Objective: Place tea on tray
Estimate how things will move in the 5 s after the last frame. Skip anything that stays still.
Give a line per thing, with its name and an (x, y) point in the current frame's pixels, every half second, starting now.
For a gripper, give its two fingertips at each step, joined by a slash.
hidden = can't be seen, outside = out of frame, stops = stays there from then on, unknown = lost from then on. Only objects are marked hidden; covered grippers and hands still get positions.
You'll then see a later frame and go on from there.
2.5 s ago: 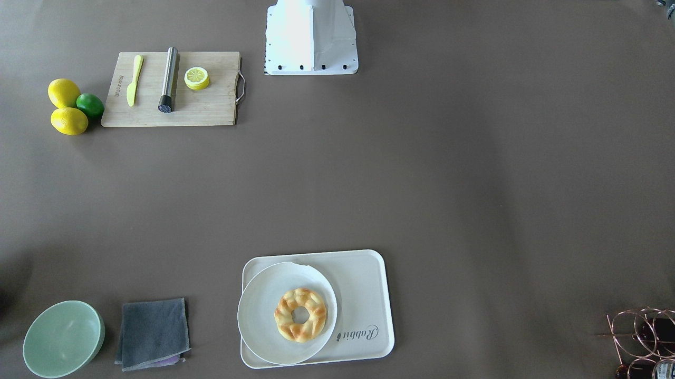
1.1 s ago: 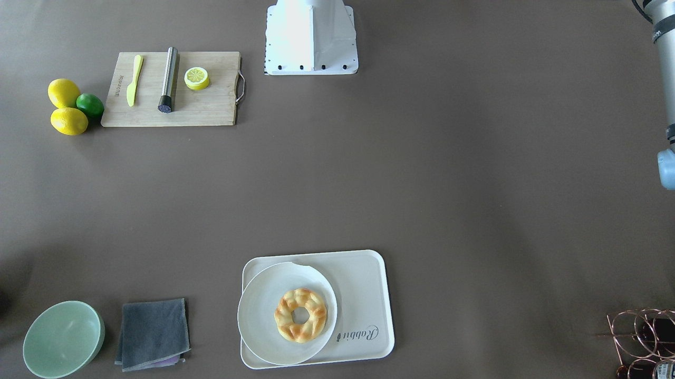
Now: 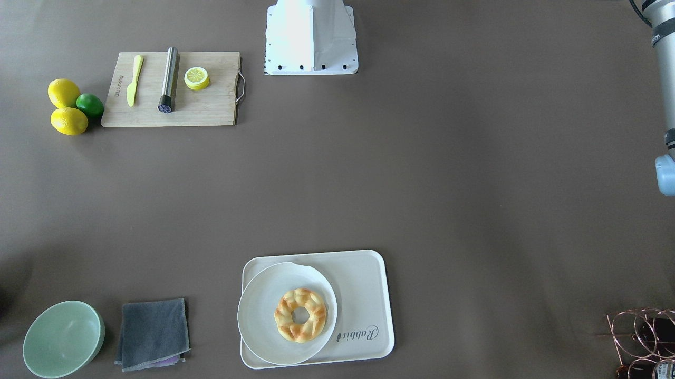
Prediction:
dark tea bottle with white cap: (671, 335) (672, 334) (672, 333) (673, 332) hidden hidden hidden (426, 211) (382, 194) (332, 175) (319, 169)
robot's left gripper: outside outside outside outside outside outside (628, 229)/(609, 223) (464, 210)/(447, 201) (349, 174)/(334, 167) (324, 160)/(309, 154) (317, 152)/(303, 146)
robot's right gripper: outside outside outside outside outside outside (12, 210)/outside (86, 205)/(36, 228) (148, 188)/(102, 218) (166, 184)/(121, 216) (168, 184)/(123, 215)

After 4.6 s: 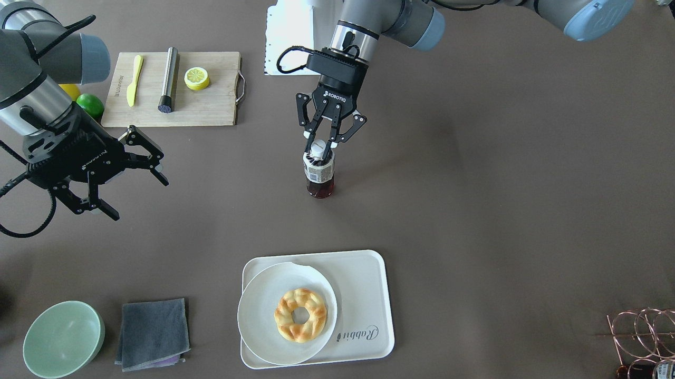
robot's left gripper: (322, 157)/(307, 151) (317, 152)/(303, 146) (329, 143)/(290, 125) (405, 150)/(363, 128) (586, 150)/(545, 134) (668, 147)/(626, 137) outside/(634, 134) outside/(634, 131) outside/(634, 128) stops
robot's right gripper: (167, 184)/(122, 215) (168, 184)/(123, 215) (170, 183)/(126, 214) (222, 172)/(179, 202) (288, 131)/(250, 161) (334, 101)/(296, 124) (330, 119)/(290, 137) (331, 126)/(292, 142) (335, 128)/(299, 142) (332, 133)/(302, 144) (331, 136)/(304, 146)

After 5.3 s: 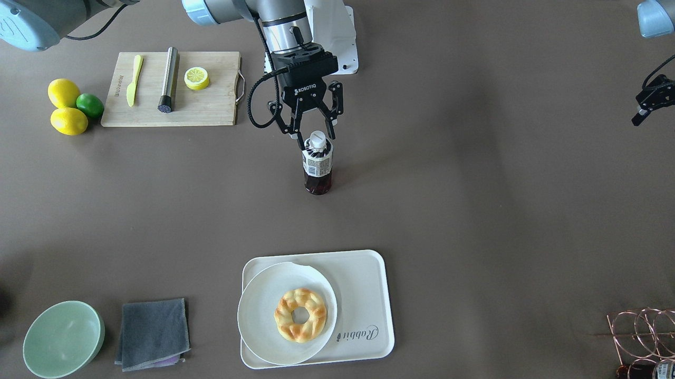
dark tea bottle with white cap: (317, 164) (317, 164) (324, 172) (333, 183) (346, 212) (363, 254) (367, 277) (367, 287) stops
robot's left gripper: (674, 135)/(634, 125) (674, 136)/(634, 125) (674, 136)/(634, 126) (674, 135)/(634, 125) outside/(640, 118) outside/(661, 114) outside/(664, 113) outside/(664, 112) outside/(664, 112) outside/(666, 110) outside/(661, 102)
robot's right gripper: (332, 138)/(304, 148) (334, 142)/(310, 151) (331, 143)/(317, 149) (336, 148)/(321, 154) (377, 202)/(359, 208) (392, 264)/(373, 268) (391, 287)/(373, 292) (389, 285)/(371, 290) (394, 283)/(366, 290) (400, 284)/(346, 297) (314, 278)/(255, 289)

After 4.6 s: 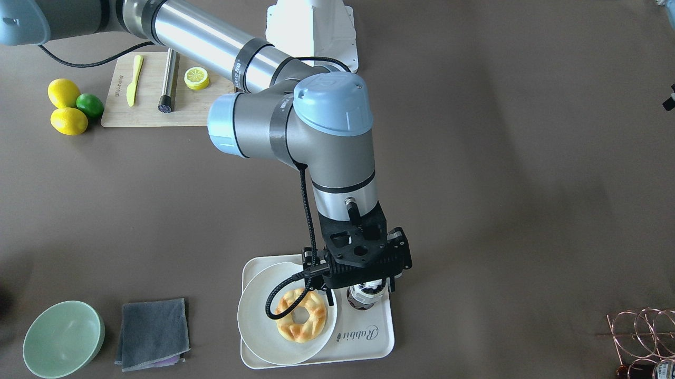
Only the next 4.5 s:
robot's left gripper: outside/(665, 108) outside/(660, 104) outside outside outside outside stops
robot's right gripper: (388, 286)/(333, 299) (284, 273)/(224, 285) (115, 232)/(51, 246) outside outside outside outside outside outside outside

